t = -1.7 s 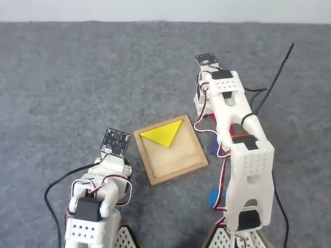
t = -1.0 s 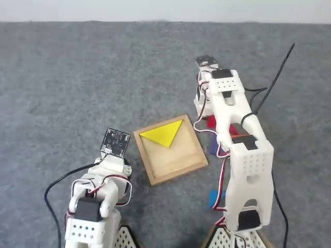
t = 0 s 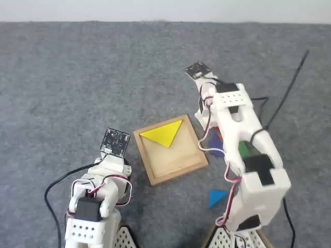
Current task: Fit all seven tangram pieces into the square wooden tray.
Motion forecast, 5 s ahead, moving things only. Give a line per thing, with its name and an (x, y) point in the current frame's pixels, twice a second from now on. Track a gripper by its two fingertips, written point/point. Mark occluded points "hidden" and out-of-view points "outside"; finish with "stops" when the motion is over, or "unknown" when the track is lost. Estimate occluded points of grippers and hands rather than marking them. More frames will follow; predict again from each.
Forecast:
red triangle: (221, 125) (221, 124) (220, 124) (219, 124) hidden hidden (216, 123) (216, 123) (216, 123) (216, 120) (216, 116)
right gripper: (211, 124)/(227, 113) (210, 125)/(225, 114) (209, 125)/(224, 115) (208, 128)/(223, 117) (208, 131)/(223, 119) (208, 130)/(222, 119) (209, 129)/(222, 119) (210, 129)/(222, 119) (210, 129)/(223, 119) (214, 125)/(227, 118) (219, 119)/(232, 116)

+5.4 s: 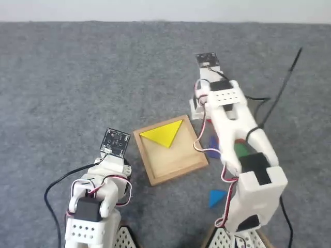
right gripper: (206, 116)/(226, 112) (205, 114)/(223, 113) (206, 114)/(223, 113) (206, 118)/(222, 116) (205, 125)/(222, 122) (205, 124)/(222, 119) (205, 117)/(223, 111) (206, 115)/(223, 112) (206, 114)/(222, 113) stops

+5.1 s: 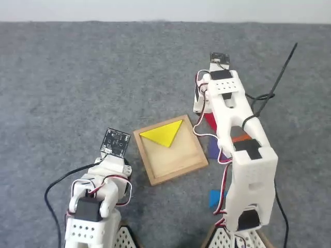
red triangle: (215, 118) (203, 129) (203, 129) (203, 129) (200, 130) (197, 137) (198, 136) (198, 135) (195, 139) (188, 143) (181, 146)
square wooden tray: (170, 149) (170, 149) (170, 149) (170, 149) (170, 149) (166, 151) (165, 151) (165, 151) (164, 151) stops
yellow triangle: (163, 133) (163, 133) (163, 133) (163, 133) (163, 133) (160, 135) (159, 135) (159, 135) (158, 136) (156, 137) (156, 137)
right gripper: (207, 112)/(221, 113) (191, 123)/(205, 121) (193, 126)/(206, 122) (211, 116)/(220, 114) (209, 118)/(216, 116) (200, 128)/(205, 126) (197, 132)/(203, 130) (211, 129)/(217, 128) (198, 136)/(204, 134) (184, 144)/(190, 142) (177, 148)/(182, 144)

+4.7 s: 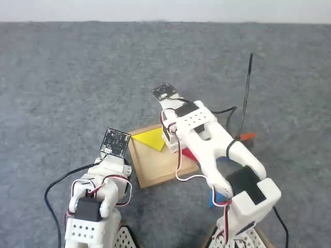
orange parallelogram: (238, 138) (238, 138) (238, 138) (238, 138) (238, 138) (236, 135) (235, 131) (234, 131) (235, 130) (238, 121) (238, 125)
small tan triangle: hidden hidden hidden hidden (229, 146) (230, 144) (231, 141) (232, 141) (233, 139) (236, 137) (236, 137)
right gripper: (178, 148)/(183, 145) (176, 147)/(181, 144) (177, 145)/(183, 142) (196, 139)/(204, 137) (226, 138)/(241, 134) (228, 134)/(243, 128) (230, 130)/(245, 122) (231, 136)/(242, 123) (233, 137)/(241, 123) (235, 128)/(243, 116) (229, 121)/(240, 112)

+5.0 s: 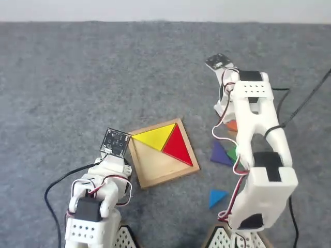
orange parallelogram: (238, 125) (237, 125) (238, 124) (235, 124) (202, 133) (162, 144) (153, 147) (152, 149) (150, 149) (149, 154) (148, 155)
right gripper: (229, 121)/(240, 112) (226, 123)/(239, 113) (228, 124)/(239, 115) (227, 121)/(237, 114) (195, 131)/(204, 124) (154, 145)/(164, 138) (146, 149)/(155, 142) (145, 150)/(154, 143) (144, 150)/(154, 142) (145, 148)/(159, 137) (166, 138)/(180, 128)

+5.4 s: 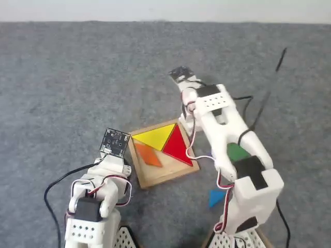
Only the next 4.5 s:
red triangle: (177, 147) (177, 147) (177, 147) (178, 144) (181, 138) (191, 136) (200, 133) (200, 133) (199, 133) hidden
orange parallelogram: (148, 155) (148, 155) (148, 155) (150, 155) (156, 153) (169, 153) (180, 153) (178, 153) (175, 151) (168, 137)
square wooden tray: (162, 152) (162, 152) (162, 152) (164, 151) (169, 148) (180, 147) (190, 146) (189, 146) (188, 145) (186, 136)
yellow triangle: (156, 137) (156, 137) (156, 137) (157, 136) (159, 134) (169, 134) (177, 134) (177, 134) (177, 133) (177, 122)
purple triangle: hidden (220, 154) (220, 154) hidden hidden hidden (226, 165) (226, 165) hidden (227, 166)
small tan triangle: hidden hidden (236, 137) (236, 137) hidden hidden hidden (243, 137) stops
right gripper: (193, 131)/(206, 122) (186, 150)/(196, 143) (186, 168)/(194, 161) (185, 168)/(192, 163) (193, 154)/(199, 150) (204, 150)/(210, 147) (208, 151)/(214, 149) (189, 168)/(194, 164) (183, 163)/(188, 159) (176, 149)/(181, 146)

